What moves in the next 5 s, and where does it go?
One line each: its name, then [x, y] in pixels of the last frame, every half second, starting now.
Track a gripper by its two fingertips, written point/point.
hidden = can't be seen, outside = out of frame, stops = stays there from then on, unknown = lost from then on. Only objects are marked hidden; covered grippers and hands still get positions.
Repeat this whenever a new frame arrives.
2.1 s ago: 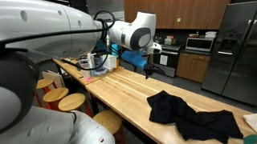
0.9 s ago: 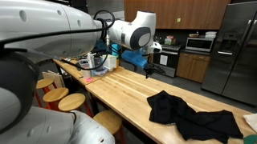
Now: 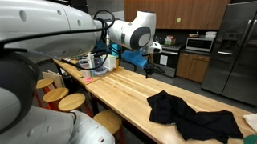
gripper: [147, 78]/[136, 72] [147, 78]/[136, 72] [147, 78]/[136, 72] [147, 79]/[136, 72] [157, 81]/[147, 73] [172, 83]/[160, 76] [183, 93]/[172, 86] [178, 98]/[171, 89] [174, 96]/[170, 87] [170, 96]/[167, 86] [169, 96]/[166, 87]

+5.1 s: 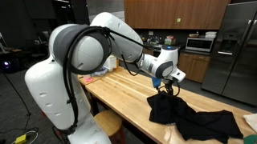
gripper: [170, 98]/[167, 89] [177, 106]/[174, 97] [181, 109]/[179, 99] [184, 109]/[183, 99] [181, 108]/[180, 98] [176, 104]/[175, 96] [175, 103]/[174, 100] stops

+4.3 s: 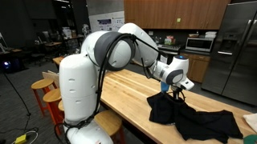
black garment: [192, 118] [192, 118] [192, 118] [191, 117] [189, 115] [182, 109] [172, 101] [167, 97] [165, 95] [163, 93] [162, 92]
gripper: [175, 102]/[175, 102] [175, 102]/[175, 102] [175, 102]/[175, 102] [175, 102]/[175, 101] [174, 99]/[174, 98] [167, 92]/[167, 91] [159, 87]/[159, 87] [155, 82]/[155, 82] [153, 79]/[152, 79] stops

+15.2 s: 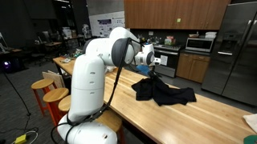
black garment: [162, 92] [164, 93] [166, 93] [170, 95] [173, 97] [175, 98] [177, 99] stops
gripper: [152, 80]/[152, 80] [153, 80]/[153, 80] [157, 81]/[157, 80] [161, 83]/[161, 82] [164, 88]/[164, 87] [166, 90]/[166, 89] [167, 90]/[167, 89] stops

